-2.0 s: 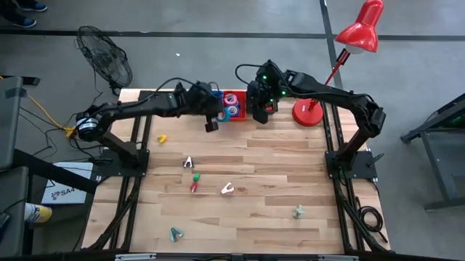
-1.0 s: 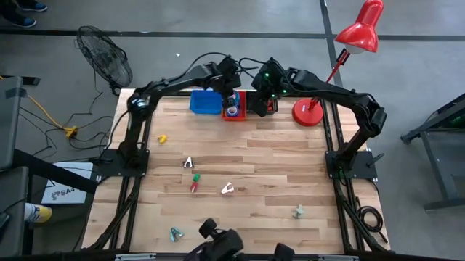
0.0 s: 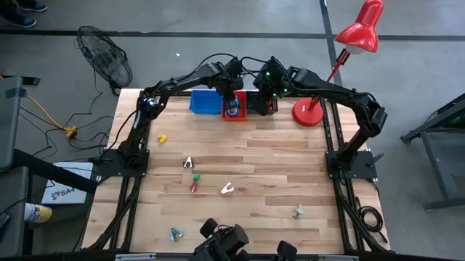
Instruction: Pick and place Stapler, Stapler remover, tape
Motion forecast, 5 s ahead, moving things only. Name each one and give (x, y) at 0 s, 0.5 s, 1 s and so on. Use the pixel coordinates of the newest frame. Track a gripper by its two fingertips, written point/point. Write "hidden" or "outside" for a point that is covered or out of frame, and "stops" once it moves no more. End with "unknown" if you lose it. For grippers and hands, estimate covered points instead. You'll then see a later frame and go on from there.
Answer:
robot's left gripper: (230, 94)/(231, 98) (216, 92)/(217, 98) (196, 90)/(197, 96) (175, 116)/(178, 122) (161, 136)/(165, 142) (156, 135)/(164, 144) (158, 135)/(166, 144) (162, 136)/(170, 145) (159, 134)/(166, 144) stops

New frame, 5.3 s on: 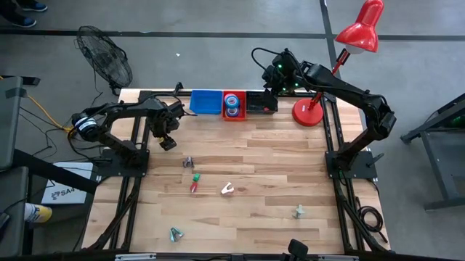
small yellow stapler: hidden hidden hidden hidden hidden (193, 104) (207, 103) (217, 100) (222, 98) stops
robot's left gripper: (158, 136)/(164, 145) (159, 137)/(163, 144) (160, 139)/(162, 142) (160, 140)/(161, 142) (165, 134)/(166, 136) (186, 109)/(186, 112) (207, 101)/(207, 103) (217, 100)/(217, 103) (221, 99)/(221, 102) stops
robot's right gripper: (260, 95)/(264, 88) (260, 95)/(264, 88) (260, 95)/(264, 88) (260, 95)/(264, 88) (258, 98)/(261, 90) (240, 100)/(241, 91) (225, 103)/(226, 94) (223, 104)/(224, 95) (224, 102)/(225, 93) (224, 104)/(225, 95) (224, 102)/(224, 97)

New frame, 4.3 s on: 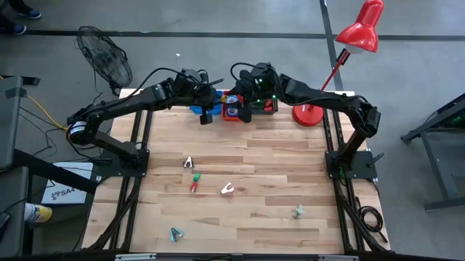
small yellow stapler: (223, 98) (224, 98) (224, 98) (225, 97) (225, 97) (226, 97) (233, 95) hidden hidden hidden hidden
robot's left gripper: (222, 98)/(223, 101) (223, 99)/(223, 102) (224, 99)/(224, 102) (225, 97)/(225, 100) (225, 97)/(225, 100) (224, 96)/(224, 101) (219, 94)/(221, 102) (197, 88)/(199, 98) (189, 91)/(192, 100) (183, 94)/(184, 103) (175, 100)/(178, 109)
robot's right gripper: (225, 105)/(225, 96) (224, 104)/(224, 97) (224, 102)/(224, 99) (224, 103)/(224, 98) (224, 102)/(224, 100) (225, 102)/(225, 99) (230, 100)/(230, 98) (249, 85)/(250, 83) (260, 89)/(261, 88) (259, 101)/(260, 100) (258, 106)/(261, 105)

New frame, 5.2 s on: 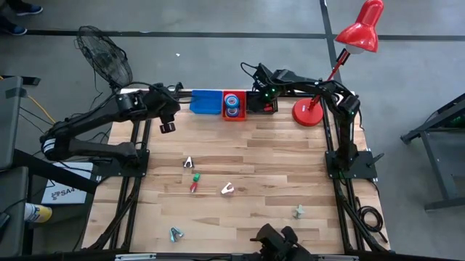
robot's left gripper: (172, 101)/(175, 110) (172, 100)/(174, 109) (172, 101)/(176, 110) (172, 102)/(176, 110) (172, 107)/(176, 115) (176, 111)/(178, 120) (177, 114)/(179, 123) stops
robot's right gripper: (258, 106)/(261, 105) (257, 105)/(263, 102) (259, 100)/(264, 95) (265, 104)/(269, 98) (273, 126)/(275, 119) (286, 149)/(289, 142) (296, 175)/(305, 172) (294, 202)/(303, 202) (294, 205)/(303, 206) (292, 209)/(301, 210) (292, 211)/(301, 211)

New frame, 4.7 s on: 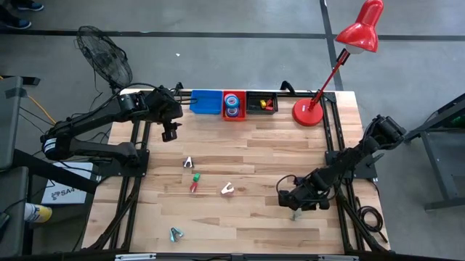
grey-green staple remover: (297, 213) (297, 214) (298, 215) (299, 217) (300, 217) hidden (260, 117) (252, 78) (240, 66) (234, 64) (233, 69)
robot's left gripper: (179, 114)/(181, 123) (179, 114)/(181, 123) (179, 114)/(181, 123) (179, 114)/(181, 123) (179, 114)/(181, 123) (193, 107)/(194, 117) (207, 86)/(210, 96) (229, 71)/(233, 82) (225, 61)/(231, 70) (224, 59)/(230, 68) (227, 62)/(233, 71)
robot's right gripper: (293, 209)/(301, 210) (292, 211)/(300, 212) (291, 213)/(300, 214) (295, 216)/(300, 216) (297, 215)/(299, 215) (275, 178)/(276, 177) (254, 110)/(254, 109) (248, 69)/(249, 69) (237, 55)/(237, 54) (230, 57)/(231, 56) (229, 68)/(229, 66)

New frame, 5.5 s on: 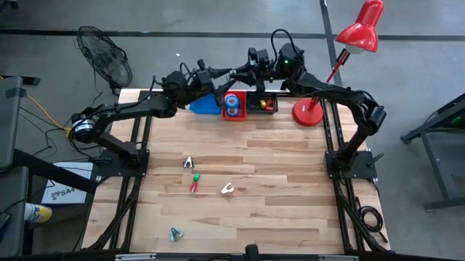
grey-green staple remover: (232, 75) (231, 76) (230, 78) (229, 80) (221, 82) (211, 87) (210, 93) (210, 100) (211, 102) stops
robot's left gripper: (231, 68)/(236, 78) (234, 73)/(237, 82) (235, 77)/(237, 83) (234, 78)/(237, 83) (222, 79)/(226, 83) (201, 86)/(205, 90) (203, 97)/(207, 99) (201, 98)/(208, 102) (205, 94)/(212, 99) (191, 96)/(198, 102) (182, 106)/(189, 114)
robot's right gripper: (229, 76)/(229, 75) (230, 79)/(229, 78) (230, 81)/(229, 79) (232, 81)/(230, 74) (239, 67)/(238, 61) (242, 65)/(241, 59) stops

